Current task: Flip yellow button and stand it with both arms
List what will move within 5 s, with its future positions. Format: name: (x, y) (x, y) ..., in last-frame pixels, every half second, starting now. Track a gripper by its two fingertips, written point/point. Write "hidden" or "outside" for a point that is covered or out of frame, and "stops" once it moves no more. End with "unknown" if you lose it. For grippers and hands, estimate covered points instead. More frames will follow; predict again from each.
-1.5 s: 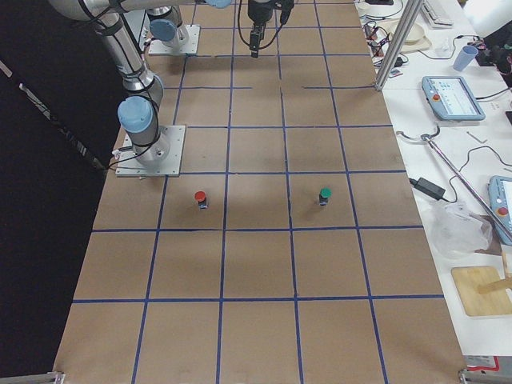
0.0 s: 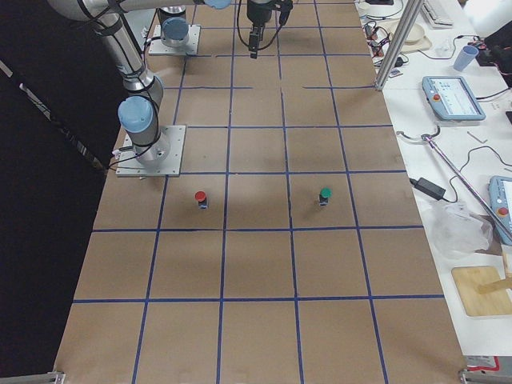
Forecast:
robot's left gripper: outside outside (274, 3)/(266, 10) (270, 8)/(259, 12) (270, 6)/(259, 10) (271, 7)/(260, 10) (271, 8)/(261, 12) (269, 10)/(264, 12) (269, 7)/(264, 9) (263, 10)/(259, 10) (263, 10)/(260, 5)
robot's right gripper: (259, 41)/(254, 58) (257, 41)/(252, 57) (256, 46)/(250, 62) (255, 46)/(249, 61) (255, 47)/(249, 62) (255, 47)/(249, 62) (255, 46)/(249, 62) (256, 45)/(250, 61) (256, 45)/(250, 61) (256, 42)/(250, 59) (264, 32)/(248, 48)

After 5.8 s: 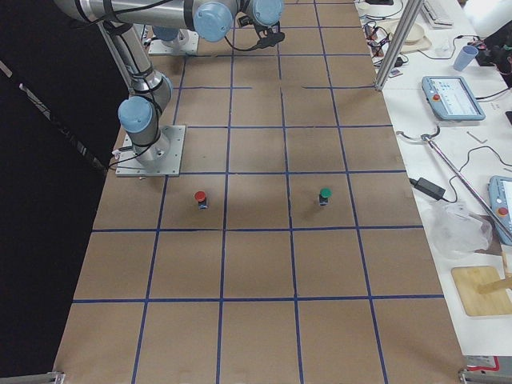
robot's right gripper: (270, 12)/(246, 22) (277, 7)/(252, 13) outside/(250, 3) outside outside outside outside outside outside stops

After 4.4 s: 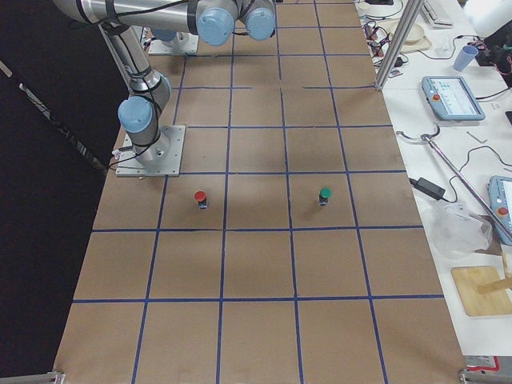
yellow push button: hidden hidden hidden (250, 37) (252, 68) (254, 100) (257, 130) (261, 151) (264, 169) (264, 180) (265, 191)
robot's left gripper: outside outside outside (260, 14)/outside (263, 14)/(265, 10) outside outside outside outside stops
robot's right gripper: outside outside (264, 2)/(254, 4) (261, 27)/(251, 33) (251, 67)/(246, 76) (250, 97)/(250, 106) (255, 122)/(259, 131) (255, 144)/(263, 152) (259, 166)/(268, 172) (260, 184)/(269, 190) (260, 189)/(269, 194)

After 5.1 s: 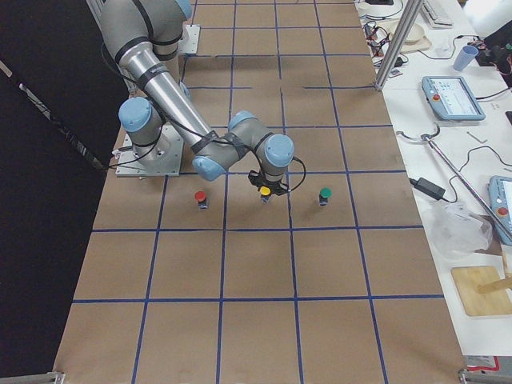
robot's right gripper: (260, 190)/(269, 194) (260, 190)/(269, 194) (258, 189)/(271, 194) (259, 186)/(280, 194) (262, 162)/(283, 178) (265, 112)/(273, 132) (263, 76)/(258, 93) (250, 56)/(243, 71) (241, 56)/(235, 71) (255, 54)/(248, 70) (260, 55)/(253, 71)

